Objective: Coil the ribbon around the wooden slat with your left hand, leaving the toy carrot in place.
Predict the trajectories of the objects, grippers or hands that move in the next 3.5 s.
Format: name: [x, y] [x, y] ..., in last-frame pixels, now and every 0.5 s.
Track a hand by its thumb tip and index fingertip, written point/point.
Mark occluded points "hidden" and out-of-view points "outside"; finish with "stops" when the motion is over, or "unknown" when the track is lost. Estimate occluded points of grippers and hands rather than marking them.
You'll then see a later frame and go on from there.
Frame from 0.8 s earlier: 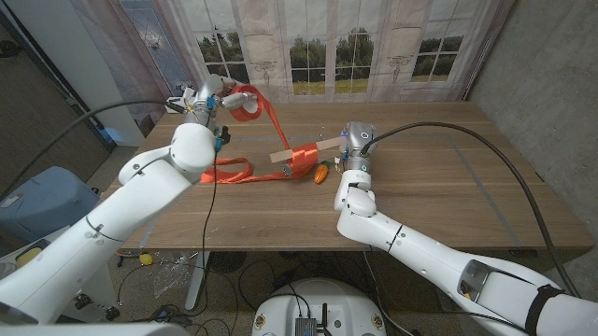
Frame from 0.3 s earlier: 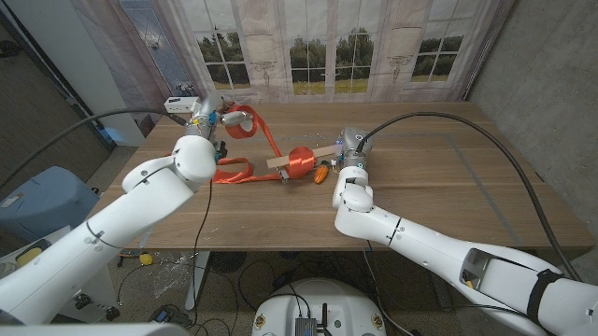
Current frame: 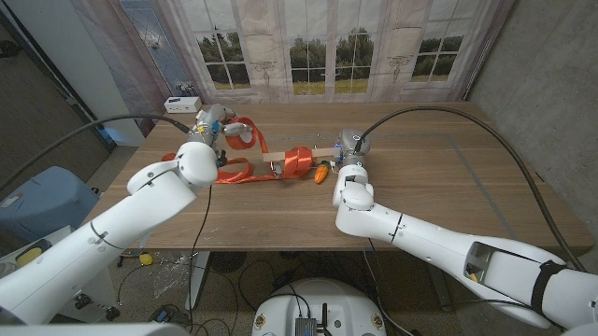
orange ribbon spool: [240, 133] [238, 151] [236, 165] [248, 179] [255, 187] stops
left robot hand: [250, 129]/[235, 117] [248, 147]/[234, 134] [246, 159]/[235, 146] [246, 156]/[235, 140] [244, 149]/[233, 125] [240, 132]/[230, 115] [235, 115]/[226, 104] [231, 103]/[223, 95]
right robot hand: [333, 153]/[337, 144] [330, 160]/[335, 151] [329, 160]/[335, 147] [326, 154]/[335, 140] [324, 145]/[335, 132] [327, 134]/[335, 125] [331, 123]/[337, 117] [337, 114]/[341, 109]

